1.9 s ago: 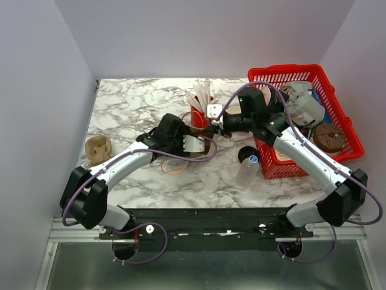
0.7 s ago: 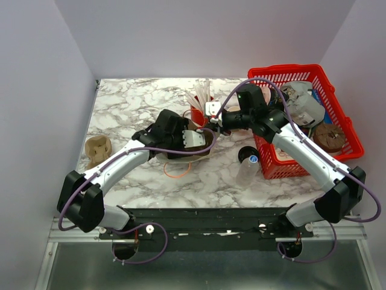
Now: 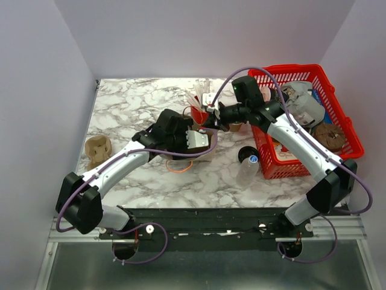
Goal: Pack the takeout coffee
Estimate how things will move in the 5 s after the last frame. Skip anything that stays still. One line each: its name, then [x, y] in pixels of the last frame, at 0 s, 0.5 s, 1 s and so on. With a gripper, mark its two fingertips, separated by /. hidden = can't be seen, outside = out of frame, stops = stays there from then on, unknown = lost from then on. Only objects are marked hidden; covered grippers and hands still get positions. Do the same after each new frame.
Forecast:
paper bag with orange handles: [191, 143] [193, 139] [195, 134] stops
robot's left gripper: [186, 131]/[189, 152] [194, 126]/[197, 148] [194, 106]/[202, 129] [166, 76]/[183, 95] [157, 81]/[176, 93] [164, 93]/[181, 104] [164, 105]/[179, 115] [161, 105]/[177, 116] [161, 104]/[176, 116] stops
robot's right gripper: [202, 127]/[202, 127] [202, 125]/[202, 125] [205, 117]/[205, 117] [212, 116]/[212, 116] [214, 114]/[217, 100] [221, 78]/[230, 64] [213, 80]/[220, 73] [208, 82]/[213, 77] [207, 85]/[211, 82] [209, 83]/[209, 82] [211, 76]/[211, 76]

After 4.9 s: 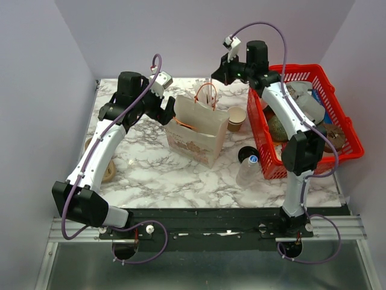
white wrapped straw: [210, 94] [210, 80] [209, 63] [198, 71] [197, 76] hidden hidden hidden hidden hidden hidden
white wrapped straw: [210, 104] [210, 104] [210, 104] [210, 104] [210, 104] [210, 104] [210, 104] [210, 102] [211, 87] [214, 63] [217, 93]
robot's left gripper: [159, 102]/[175, 114] [158, 101]/[174, 113] [155, 97]/[171, 109] [155, 96]/[172, 107] [153, 95]/[171, 107] [149, 92]/[167, 103] [147, 93]/[166, 104] [147, 93]/[165, 104] [147, 93]/[165, 104] [149, 93]/[166, 104] [149, 87]/[167, 98]
robot's right gripper: [211, 76]/[211, 76] [212, 59]/[212, 59] [218, 37]/[218, 37] [219, 59]/[219, 59] [216, 67]/[219, 61] [221, 81]/[228, 77] [219, 95]/[227, 90] [219, 96]/[222, 94] [224, 79]/[224, 79] [236, 51]/[236, 51] [240, 91]/[240, 91]

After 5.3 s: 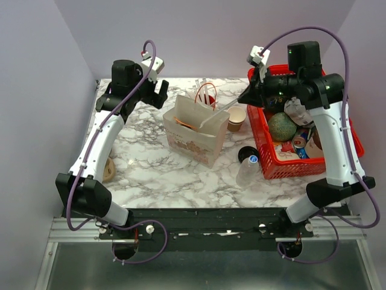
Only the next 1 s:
white wrapped straw: [219, 112] [212, 125] [204, 127]
robot's left gripper: [148, 85]/[166, 96] [145, 73]/[164, 84] [111, 54]/[135, 59]
robot's right gripper: [238, 100]/[239, 98] [229, 82]/[241, 67] [246, 57]/[271, 54]

